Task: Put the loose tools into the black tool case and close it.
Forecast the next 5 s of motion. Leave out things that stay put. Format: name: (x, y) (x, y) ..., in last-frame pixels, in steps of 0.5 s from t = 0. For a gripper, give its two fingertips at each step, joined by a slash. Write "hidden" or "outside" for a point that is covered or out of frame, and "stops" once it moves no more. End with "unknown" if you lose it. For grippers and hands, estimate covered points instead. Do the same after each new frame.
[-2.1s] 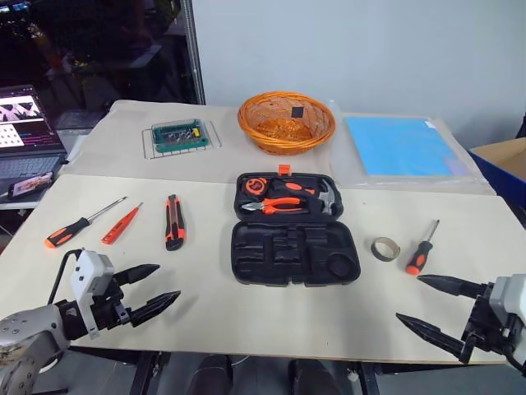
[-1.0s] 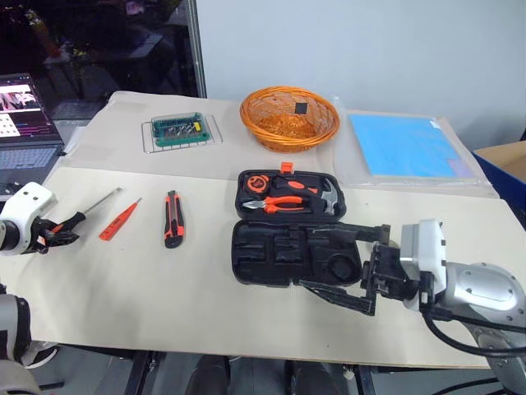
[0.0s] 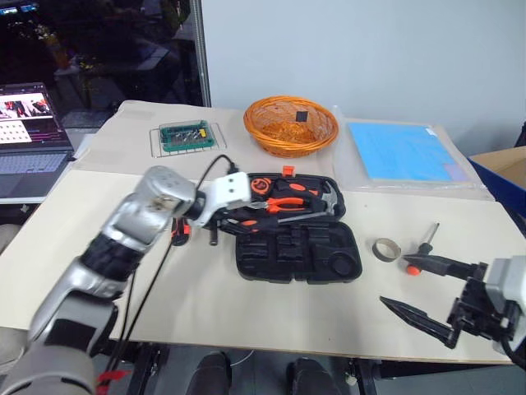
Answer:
orange and black screwdriver: (423, 252) (423, 251) (425, 252) (430, 255) (427, 253) (427, 253) (438, 258) (383, 234) (314, 236) (311, 240) (308, 240)
left gripper: (260, 219)/(258, 230) (269, 221)/(268, 230) (274, 219)/(276, 228) (279, 223)/(282, 227) (284, 222)/(288, 237) (293, 219)/(301, 250) (300, 218)/(307, 252) (250, 226)/(261, 258) (212, 240)/(224, 269) (212, 239)/(224, 268) (209, 235)/(223, 261)
right gripper: (403, 257)/(380, 297) (407, 254)/(384, 295) (405, 247)/(382, 290) (402, 246)/(375, 286) (424, 241)/(393, 275) (455, 231)/(422, 254) (448, 251)/(433, 258) (388, 230)/(381, 237) (321, 233)/(318, 240) (314, 230)/(310, 237) (306, 221)/(300, 227)

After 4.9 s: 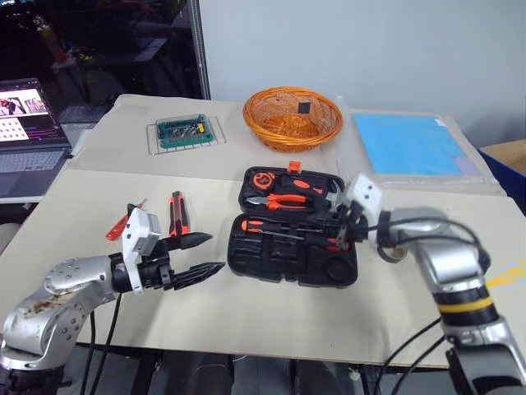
orange voltage tester pen: (125, 221) (122, 225) (124, 222) (123, 222) (215, 220) (270, 237) (271, 242) (272, 244) (274, 245) (269, 246) (276, 245)
left gripper: (213, 236)/(226, 263) (196, 228)/(213, 251) (111, 206)/(138, 214) (118, 217)/(131, 223) (212, 214)/(217, 223) (262, 232)/(263, 240) (266, 238)/(266, 247) (288, 221)/(299, 242) (275, 242)/(278, 245) (278, 230)/(281, 232) (178, 216)/(199, 214)
right gripper: (306, 218)/(299, 225) (307, 234)/(304, 238) (298, 192)/(284, 230) (299, 212)/(288, 256) (339, 235)/(323, 279) (369, 243)/(348, 287) (371, 241)/(349, 285) (370, 242)/(348, 285) (368, 242)/(347, 285) (359, 242)/(338, 286) (348, 223)/(330, 267)

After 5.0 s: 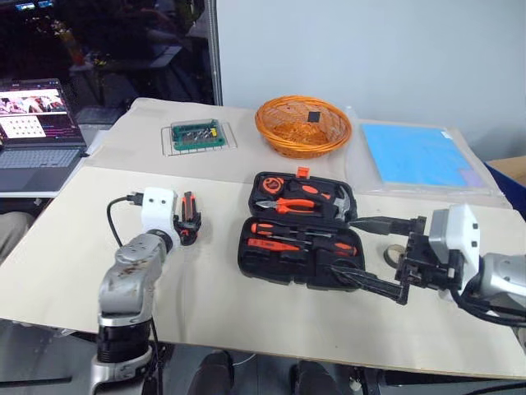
orange and black utility knife: (189, 219) (194, 219) (253, 235) (286, 267) (281, 265) stops
roll of tape: (398, 257) (398, 257) (398, 257) (396, 255) (395, 255) (396, 256) (396, 256) (395, 255) (393, 254) (378, 259) (344, 271)
left gripper: (178, 216)/(199, 214) (187, 221)/(201, 222) (241, 231)/(250, 243) (270, 260)/(270, 274) (273, 245)/(271, 266) (279, 239)/(278, 259) (279, 251)/(282, 261) (285, 239)/(289, 264) (291, 228)/(296, 268) (281, 232)/(286, 276) (269, 238)/(273, 281)
right gripper: (348, 223)/(330, 267) (351, 223)/(336, 270) (372, 238)/(353, 284) (394, 250)/(373, 298) (393, 251)/(371, 298) (387, 248)/(366, 294) (383, 246)/(364, 289) (388, 246)/(373, 278) (393, 245)/(381, 267) (376, 254)/(370, 268) (342, 265)/(335, 282)

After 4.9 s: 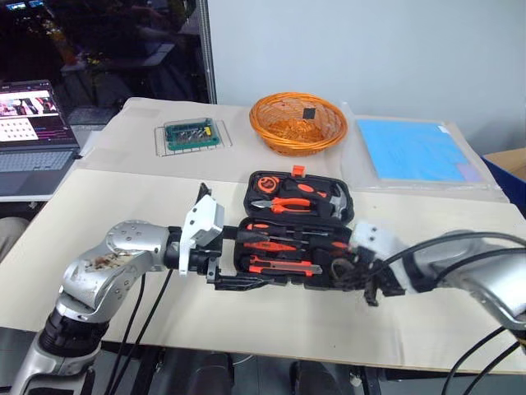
orange and black screwdriver: (279, 230) (279, 231) (279, 231) (279, 230) (278, 231) (279, 230) (270, 220) (264, 234) (266, 237) hidden hidden
orange and black screwdriver: (314, 244) (313, 244) (314, 244) (312, 243) (314, 244) (313, 243) (300, 233) (293, 252) (295, 255) hidden hidden
orange voltage tester pen: (272, 245) (271, 246) (272, 246) (271, 245) (270, 247) (271, 245) (260, 235) (250, 248) (251, 249) hidden hidden
orange and black utility knife: (280, 266) (279, 267) (280, 267) (279, 265) (279, 268) (279, 266) (266, 254) (251, 270) (251, 273) hidden hidden
roll of tape: (345, 271) (340, 270) (343, 272) (342, 271) (344, 274) (343, 272) (330, 261) (314, 286) (314, 290) hidden hidden
black tool case: (298, 231) (297, 231) (298, 231) (297, 230) (298, 231) (298, 228) (290, 208) (282, 231) (283, 240) (273, 260) (267, 233)
left gripper: (270, 238)/(274, 281) (264, 239)/(270, 279) (262, 231)/(270, 268) (238, 190)/(258, 208) (247, 188)/(251, 194) (250, 187)/(252, 195) (238, 169)/(240, 175) (209, 198)/(220, 223) (183, 202)/(198, 229) (193, 227)/(198, 261) (211, 229)/(217, 266)
right gripper: (343, 265)/(335, 281) (339, 264)/(331, 283) (340, 261)/(333, 284) (339, 196)/(318, 215) (339, 194)/(337, 200) (345, 195)/(342, 202) (348, 186)/(346, 191) (356, 227)/(349, 233) (361, 274)/(359, 277) (331, 308)/(329, 311) (317, 257)/(314, 262)

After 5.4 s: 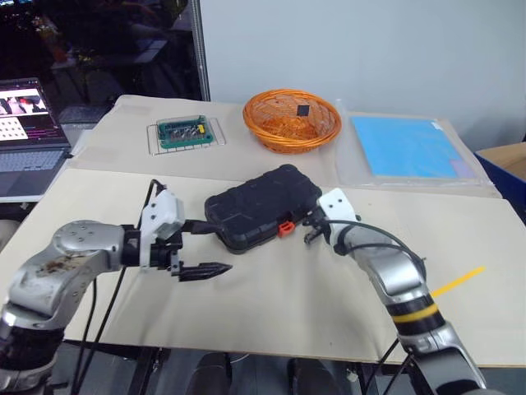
black tool case: (263, 208) (262, 205) (260, 204) (257, 203) (256, 203) (255, 204) (254, 204) (254, 203) (255, 203) (254, 203) (251, 205)
left gripper: (224, 228)/(233, 267) (238, 220)/(249, 254) (240, 219)/(251, 251) (238, 216)/(248, 249) (238, 216)/(248, 247) (238, 216)/(249, 246) stops
right gripper: (310, 211)/(306, 217) (301, 220)/(282, 233) (293, 223)/(269, 236) (289, 221)/(271, 229) (287, 221)/(273, 228) (287, 221)/(271, 229) (285, 220)/(270, 229) (282, 220)/(272, 226) (279, 220)/(274, 224) (277, 215)/(274, 218) (272, 209)/(270, 212)

